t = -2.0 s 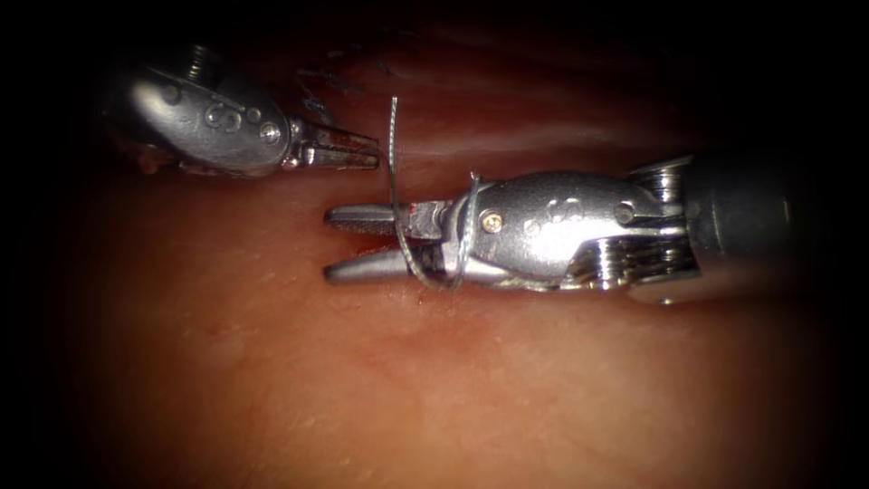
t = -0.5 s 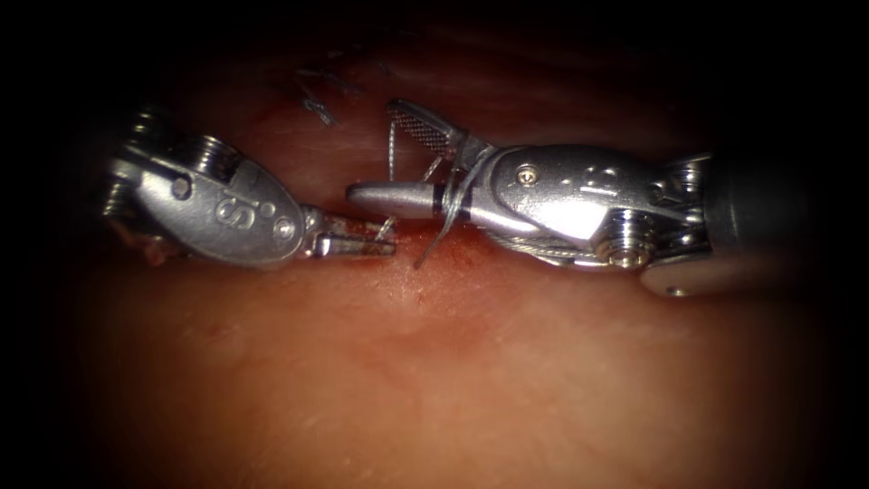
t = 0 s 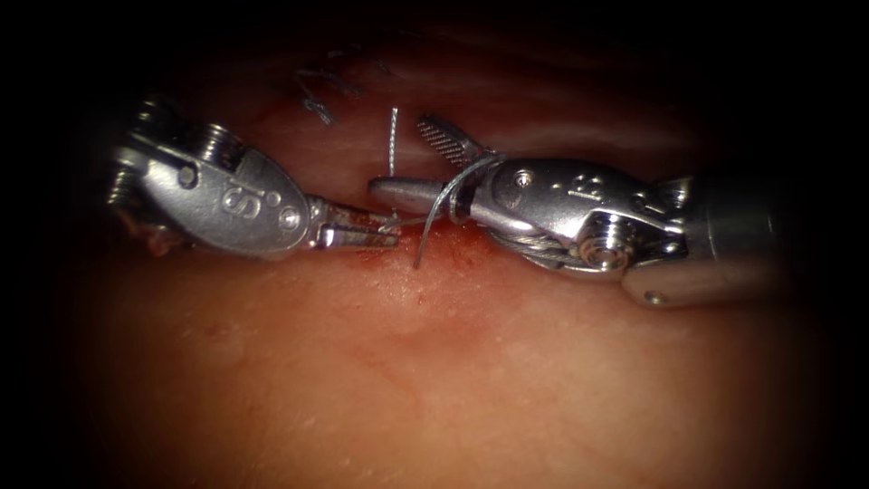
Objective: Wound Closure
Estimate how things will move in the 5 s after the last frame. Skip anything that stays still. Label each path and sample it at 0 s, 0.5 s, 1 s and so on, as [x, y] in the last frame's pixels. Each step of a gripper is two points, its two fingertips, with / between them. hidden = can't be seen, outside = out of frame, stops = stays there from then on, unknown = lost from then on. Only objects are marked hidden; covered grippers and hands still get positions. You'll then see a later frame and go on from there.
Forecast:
grey suture thread: [426, 197] [407, 194] [405, 194] [414, 200] [407, 200] [401, 201] [395, 202] [392, 205] stops
left gripper: [399, 225]/[399, 240] [394, 224]/[395, 239] [390, 224]/[391, 239] [361, 206]/[363, 221] outside outside outside outside outside outside outside
right gripper: [420, 121]/[369, 186] [384, 118]/[335, 181] [379, 124]/[330, 183] [364, 152]/[358, 164] [372, 178]/[367, 190] [381, 204]/[375, 217] [393, 236]/[388, 248] [413, 274]/[408, 286] [422, 303]/[417, 315] [416, 317]/[410, 330] [418, 335]/[412, 349]

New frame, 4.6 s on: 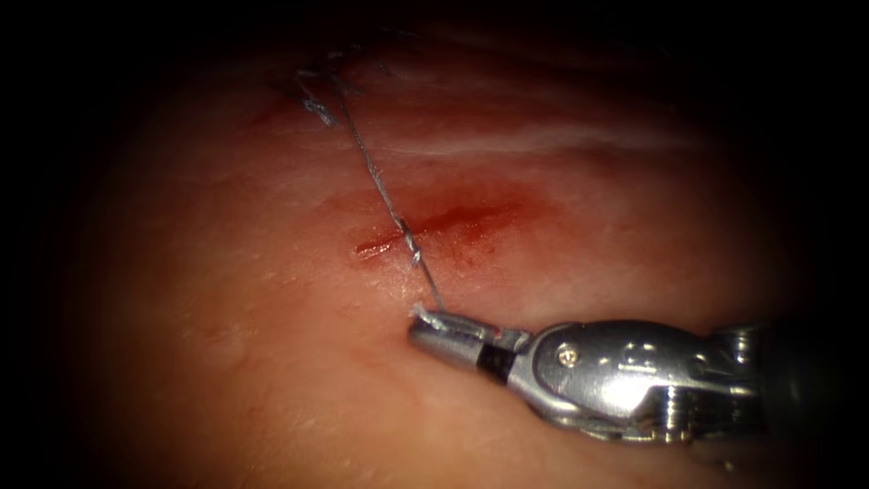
grey suture thread: [388, 204] [391, 211] [393, 219] [387, 220] [390, 223] [385, 219] [384, 220] [398, 226] [414, 234] [427, 242] [448, 258]
left gripper: outside outside outside outside outside [258, 115]/[254, 129] [293, 174]/[291, 191] [340, 200]/[339, 216] [389, 213]/[387, 228] [410, 216]/[408, 230] [413, 224]/[410, 237]
right gripper: [414, 319]/[409, 333] [419, 339]/[413, 353] [424, 359]/[417, 372] [420, 341]/[407, 437] [468, 230]/[463, 349] [358, 146]/[345, 242] [301, 132]/[296, 170] [322, 129]/[325, 160] [356, 125]/[366, 162] [372, 191]/[394, 233] [396, 279]/[459, 330]

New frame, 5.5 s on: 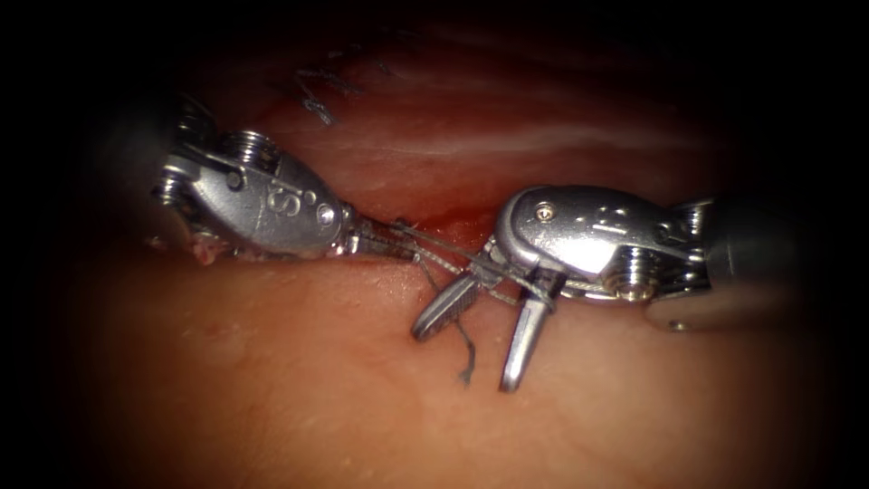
grey suture thread: [462, 277] [434, 288] [425, 298] [416, 308] [411, 312] [407, 310] [406, 310] [406, 310] [380, 284] [370, 237] [395, 166]
left gripper: [417, 242]/[414, 255] [386, 258]/[382, 273] outside outside outside outside outside outside outside [226, 301]/[228, 326] [273, 148]/[273, 166]
right gripper: [417, 336]/[506, 390] [443, 394]/[459, 401] [413, 307]/[427, 317] [383, 221]/[396, 233] [366, 175]/[377, 188] [359, 157]/[368, 169] [361, 150]/[370, 162] [364, 147]/[372, 159] [425, 71]/[429, 119] [432, 38]/[429, 115] [336, 96]/[319, 179]

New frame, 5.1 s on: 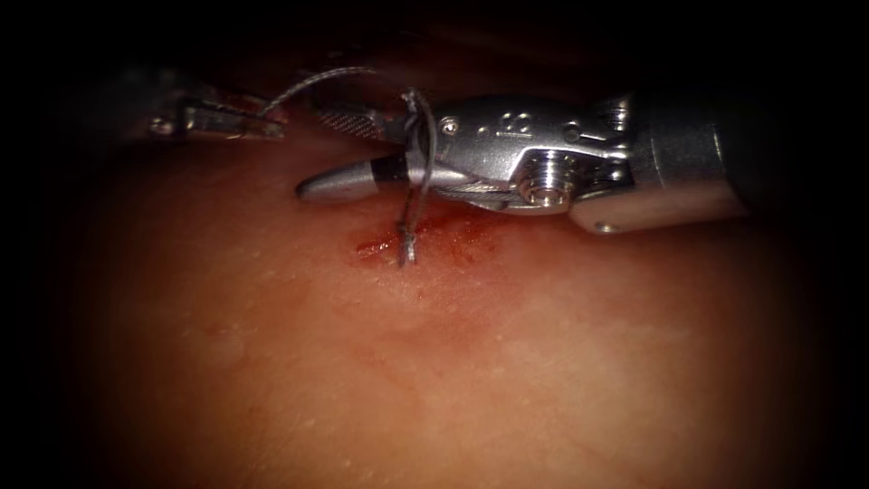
grey suture thread: [401, 152] [410, 174] [420, 195] [422, 204] [405, 204] [394, 193] [432, 193] [433, 194] [434, 196] [434, 197] [420, 201]
left gripper: [282, 117]/[282, 134] [310, 129]/[309, 147] [337, 142]/[336, 159] [352, 139]/[350, 156] [365, 148]/[363, 164] [377, 170]/[375, 186] [382, 200]/[379, 215] [392, 201]/[389, 217] [403, 203]/[400, 219] [414, 205]/[410, 221] [398, 206]/[395, 221]
right gripper: [316, 107]/[297, 192] [337, 134]/[325, 227] [357, 161]/[353, 263] [358, 178]/[357, 283] [344, 177]/[344, 287] [314, 139]/[308, 240] [395, 103]/[363, 189] [412, 115]/[377, 184] [430, 126]/[392, 180] [447, 137]/[406, 175] [400, 152]/[382, 173]

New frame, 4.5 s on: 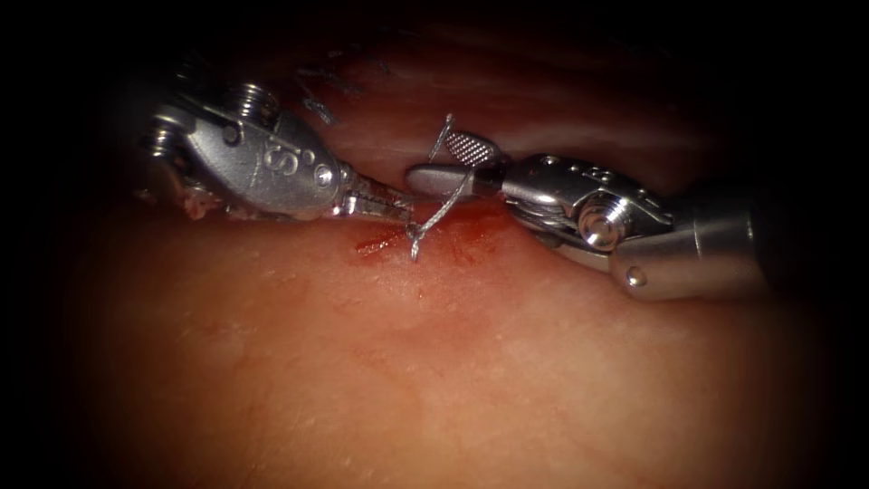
grey suture thread: [434, 197] [420, 201] [412, 202] [398, 192] [386, 183] [380, 174] [369, 181] [375, 186] [377, 195] [380, 198] [379, 190]
left gripper: [414, 205]/[410, 221] [398, 206]/[395, 221] [364, 191]/[361, 207] [308, 111]/[305, 124] [322, 49]/[318, 61] [316, 30]/[312, 41] outside [309, 36]/[304, 47] [304, 29]/[300, 40] [304, 26]/[300, 37] outside
right gripper: [447, 137]/[406, 175] [400, 152]/[382, 173] [387, 162]/[383, 172] [396, 193]/[392, 206] [403, 240]/[399, 252] [417, 268]/[413, 281] [410, 280]/[405, 293] [419, 294]/[413, 308] [419, 319]/[413, 332] [429, 328]/[423, 342] [412, 305]/[407, 320]

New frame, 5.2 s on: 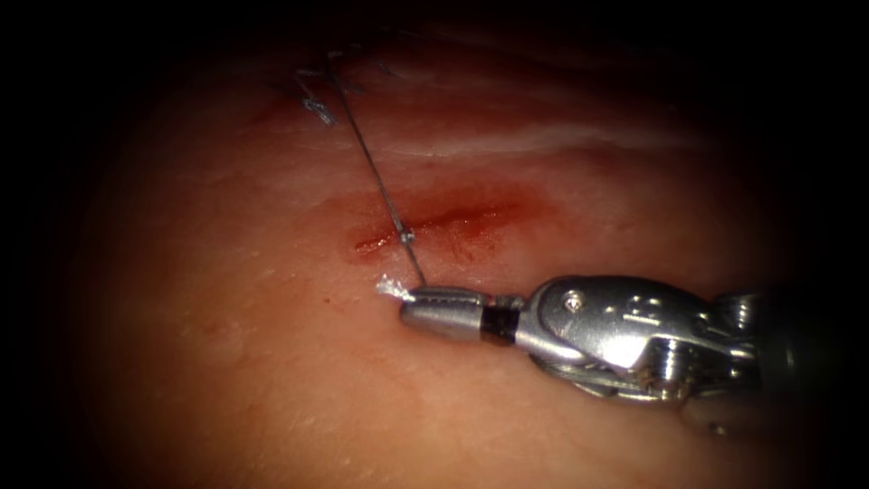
grey suture thread: [379, 187] [384, 198] stops
right gripper: [406, 296]/[401, 311] [411, 255]/[387, 349] [465, 189]/[445, 282] [401, 127]/[374, 204] [397, 127]/[370, 201] [407, 132]/[378, 206] [364, 126]/[330, 194] [327, 133]/[293, 199] [323, 140]/[289, 205] [317, 150]/[286, 217] [315, 172]/[298, 218]

